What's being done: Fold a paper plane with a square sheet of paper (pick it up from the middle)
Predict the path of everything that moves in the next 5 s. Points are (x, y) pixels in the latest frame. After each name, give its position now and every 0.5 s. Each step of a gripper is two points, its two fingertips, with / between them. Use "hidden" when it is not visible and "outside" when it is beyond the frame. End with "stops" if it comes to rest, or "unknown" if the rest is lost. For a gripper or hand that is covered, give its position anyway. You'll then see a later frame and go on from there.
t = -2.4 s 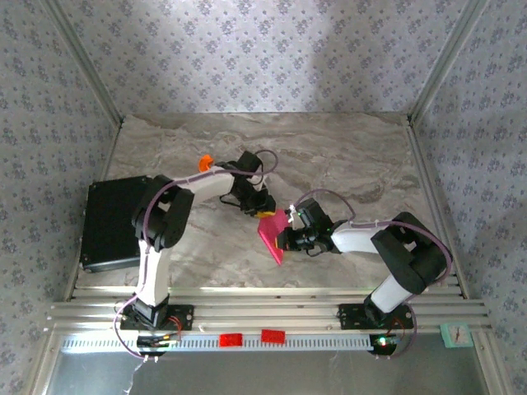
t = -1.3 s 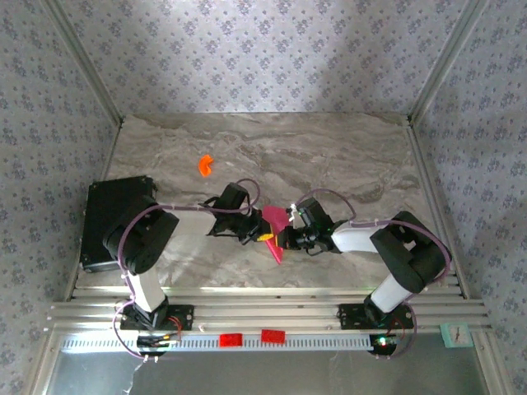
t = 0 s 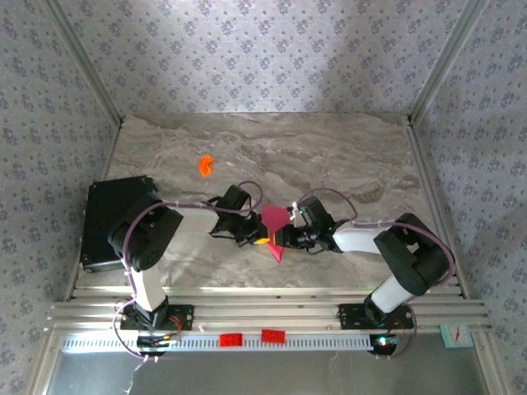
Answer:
robot's right gripper: (275, 240)/(281, 241) (278, 240)/(283, 241) (271, 252)/(273, 253) (274, 265)/(276, 265) (265, 246)/(267, 247) (275, 262)/(277, 263) (285, 254)/(287, 254) (277, 248)/(280, 249) stops

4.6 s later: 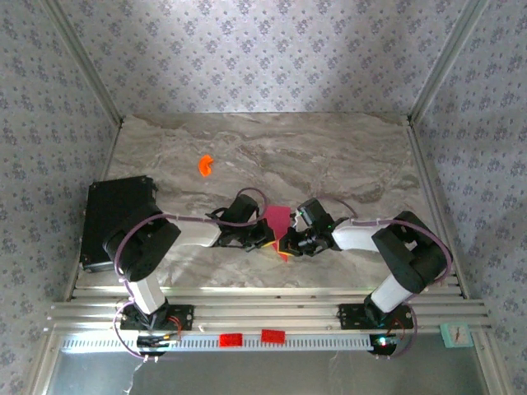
robot's left gripper: (274, 240)/(275, 240) (269, 235)/(269, 235) (256, 225)/(256, 225) (269, 231)/(269, 231) (268, 233)/(269, 233) (269, 234)/(269, 234) (267, 236)/(268, 236) (254, 229)/(263, 223) (249, 232)/(258, 226) (254, 230)/(265, 222) (263, 227)/(272, 218)
robot's right gripper: (279, 251)/(280, 251) (280, 251)/(280, 251) (280, 251)/(280, 251) (283, 250)/(284, 250) (273, 239)/(274, 239) (280, 251)/(282, 252) (293, 259)/(300, 261) (287, 236)/(297, 240) (286, 238)/(290, 239) (292, 236)/(293, 236) (294, 235)/(295, 236)

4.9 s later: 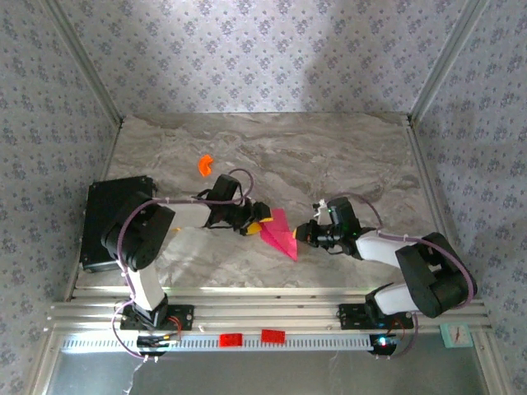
robot's left gripper: (261, 227)/(272, 218) (270, 220)/(273, 218) (268, 217)/(269, 216) (270, 217)/(272, 214) (271, 216)/(273, 214) (271, 217)/(273, 215) (271, 217)/(273, 216) (272, 218)/(273, 216) (272, 217)/(273, 216) (270, 219)/(274, 215) (247, 210)/(259, 199)
robot's right gripper: (294, 235)/(294, 235) (294, 234)/(298, 236) (290, 240)/(300, 236) (284, 249)/(294, 241) (284, 247)/(291, 241) (285, 246)/(290, 242) (287, 246)/(290, 243) (286, 247)/(289, 245) (286, 246)/(288, 243) (287, 245)/(287, 244) (286, 240)/(286, 240)

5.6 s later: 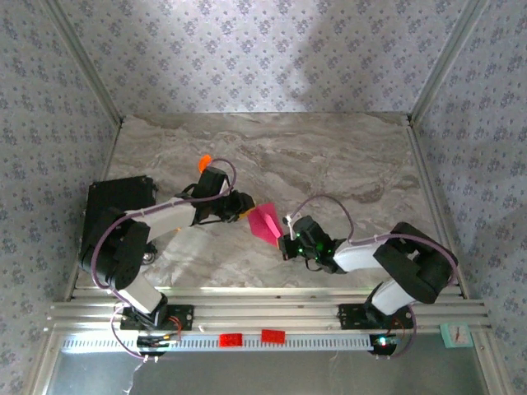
robot's left gripper: (249, 211)/(254, 206) (266, 222)/(268, 221) (267, 222)/(268, 221) (264, 220)/(265, 219) (262, 224)/(263, 223) (266, 221)/(267, 220) (268, 222)/(269, 221) (267, 221)/(268, 220) (268, 223)/(269, 222) stops

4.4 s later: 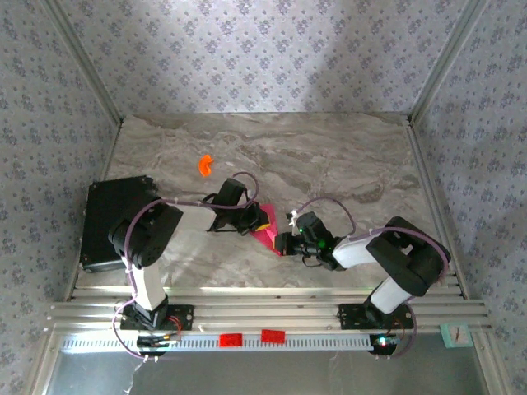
robot's right gripper: (274, 242)/(275, 242) (274, 242)/(275, 242) (274, 242)/(275, 242) (275, 243)/(280, 244) (282, 237)/(289, 240) (274, 240)/(280, 243) (273, 241)/(274, 242) (274, 244)/(276, 246) (277, 250)/(278, 250) (277, 253)/(279, 254) (279, 254)/(284, 256)

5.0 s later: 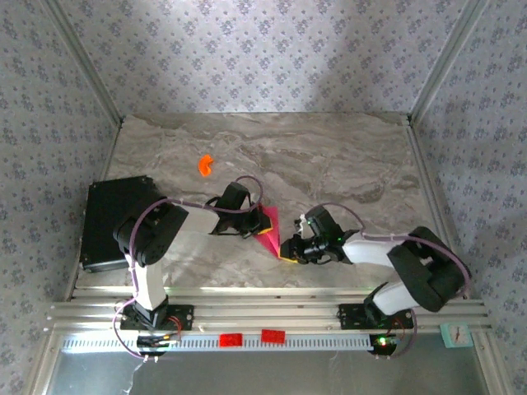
robot's right gripper: (279, 255)/(283, 256) (270, 237)/(270, 237) (270, 248)/(270, 248) (274, 251)/(275, 251) (269, 248)/(270, 249) (279, 257)/(280, 257) (270, 242)/(272, 242) (278, 255)/(279, 255) (286, 259)/(286, 259) (271, 240)/(271, 240) (274, 245)/(274, 245)

